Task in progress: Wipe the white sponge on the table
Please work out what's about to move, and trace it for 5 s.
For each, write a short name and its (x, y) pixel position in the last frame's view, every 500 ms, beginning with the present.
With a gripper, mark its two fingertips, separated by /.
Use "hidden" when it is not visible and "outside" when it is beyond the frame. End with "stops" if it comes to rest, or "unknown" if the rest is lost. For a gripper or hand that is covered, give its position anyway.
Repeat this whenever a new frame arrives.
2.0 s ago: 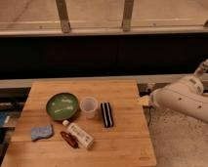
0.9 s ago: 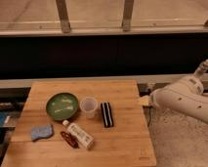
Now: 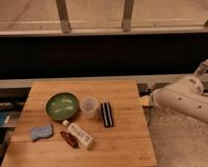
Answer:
robot's right gripper: (138, 102)/(162, 101) (138, 100)/(162, 98) (124, 91)/(145, 85) (98, 94)/(117, 81) (82, 100)/(100, 85) (81, 100)/(99, 85) (72, 103)/(89, 86) (50, 113)/(64, 92) (40, 125)/(53, 103) (39, 128)/(51, 106) (34, 130)/(45, 108)

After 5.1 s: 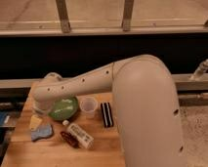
green bowl: (62, 107) (62, 107) (62, 107) (62, 107) (62, 107) (60, 105) (59, 103) (62, 101) (63, 101) stops
robot's right gripper: (32, 131)/(43, 109) (26, 133)/(36, 111) (25, 136)/(33, 114) (27, 137)/(35, 116) (35, 139)/(43, 118) (37, 141)/(46, 120) (38, 141)/(47, 121) (36, 141)/(44, 120) (34, 142)/(43, 121) (39, 143)/(48, 122) (39, 143)/(48, 122)

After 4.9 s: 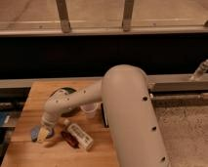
blue-grey sponge: (42, 133) (41, 135) (38, 137) (41, 134) (47, 130) (50, 126) (42, 122) (32, 131) (36, 140) (41, 135) (33, 127)
robot's right gripper: (39, 143)/(48, 122) (39, 140)/(45, 127) (41, 134)/(42, 132) (43, 131)/(44, 130) (50, 127)/(50, 125) (54, 123)/(54, 122) (44, 118)/(45, 117) (32, 129)/(32, 128) (36, 140)/(37, 138) (43, 131)/(43, 130) (36, 124)/(36, 123)

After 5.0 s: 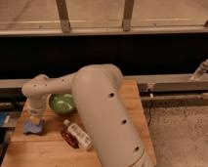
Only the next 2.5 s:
blue-grey sponge: (33, 127) (24, 130) (34, 135) (43, 134) (44, 125) (45, 120)
robot's right gripper: (36, 124)/(36, 123) (26, 127)/(26, 126) (36, 133)/(36, 132) (48, 132)/(49, 131) (48, 120)/(49, 119) (45, 118)/(46, 117)

